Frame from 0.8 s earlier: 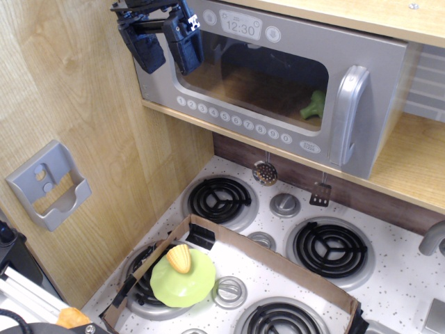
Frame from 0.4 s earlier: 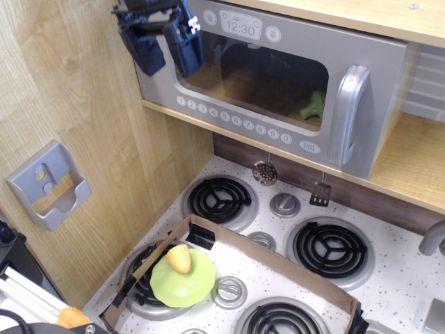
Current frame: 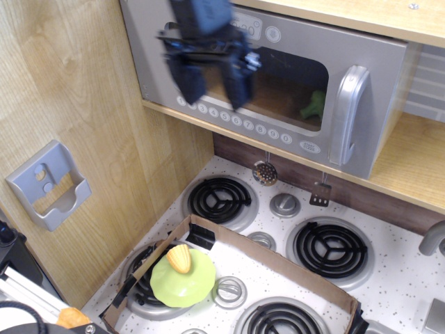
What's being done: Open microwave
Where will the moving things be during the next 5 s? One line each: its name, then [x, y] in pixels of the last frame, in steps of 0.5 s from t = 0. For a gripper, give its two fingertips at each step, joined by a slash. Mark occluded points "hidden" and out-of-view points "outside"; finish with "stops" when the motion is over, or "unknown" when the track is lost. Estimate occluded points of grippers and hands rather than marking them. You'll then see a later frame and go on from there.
grey microwave door: [260, 81] [260, 81] [260, 81] [260, 81] [258, 83] [254, 88] [250, 93] [246, 98] [242, 103] stops
black robot gripper: [193, 103]/[238, 109] [240, 136]/[298, 145] [279, 148]/[344, 161] [304, 132]/[367, 145] [310, 127]/[367, 139] [307, 135]/[352, 145] [304, 144]/[337, 150] [336, 204]/[382, 217] [368, 263]/[427, 284] [418, 243]/[444, 271] [389, 178]/[437, 209]

